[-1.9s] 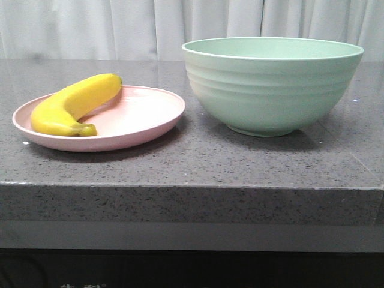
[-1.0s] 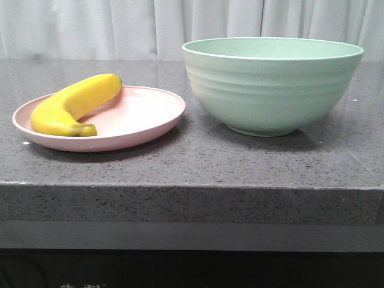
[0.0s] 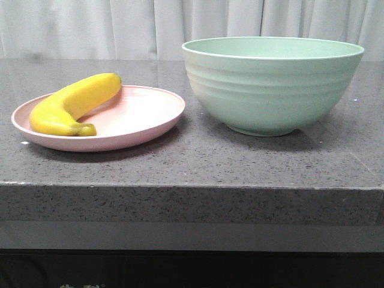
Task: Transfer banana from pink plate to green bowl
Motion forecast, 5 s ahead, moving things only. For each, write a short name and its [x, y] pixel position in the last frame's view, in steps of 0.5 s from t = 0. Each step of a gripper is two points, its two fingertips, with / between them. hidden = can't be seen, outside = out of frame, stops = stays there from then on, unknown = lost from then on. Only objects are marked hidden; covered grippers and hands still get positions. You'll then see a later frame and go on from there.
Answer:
yellow banana: [74, 103] [74, 103] [74, 103] [74, 103] [74, 103] [73, 98] [68, 68] [62, 38] [64, 20] [69, 20] [63, 16]
robot's left gripper: outside outside outside outside [38, 89]/[82, 89] [46, 111]/[88, 112] [60, 116]/[83, 116] [59, 71]/[79, 71] [87, 8]/[108, 3] [105, 10]/[126, 5] [105, 9]/[126, 4]

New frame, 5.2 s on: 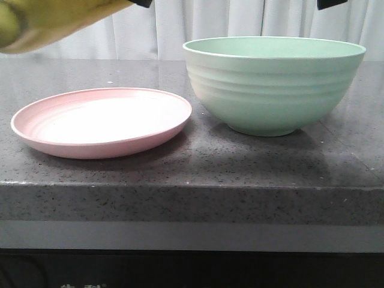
yellow banana: [59, 13] [61, 29] [151, 3] [187, 24] [224, 45] [260, 65] stops
robot's left gripper: [102, 3]/outside [96, 8]/outside outside outside outside outside outside outside outside outside outside
robot's right gripper: outside outside outside outside [261, 4]/[281, 13] outside outside outside outside outside outside

